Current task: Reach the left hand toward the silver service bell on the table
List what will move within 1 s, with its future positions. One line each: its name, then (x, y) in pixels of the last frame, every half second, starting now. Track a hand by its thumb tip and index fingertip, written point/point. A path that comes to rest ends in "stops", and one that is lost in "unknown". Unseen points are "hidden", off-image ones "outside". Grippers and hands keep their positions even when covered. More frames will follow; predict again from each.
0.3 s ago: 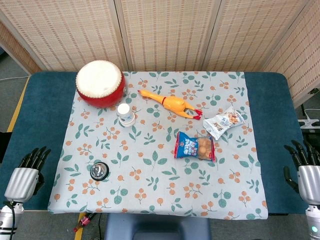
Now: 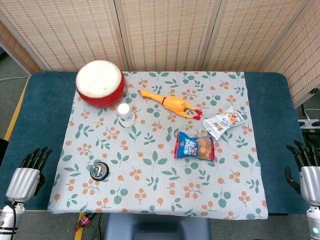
left robot hand: (41, 174)/(51, 151) (67, 172)/(80, 150) (93, 173)/(106, 155)

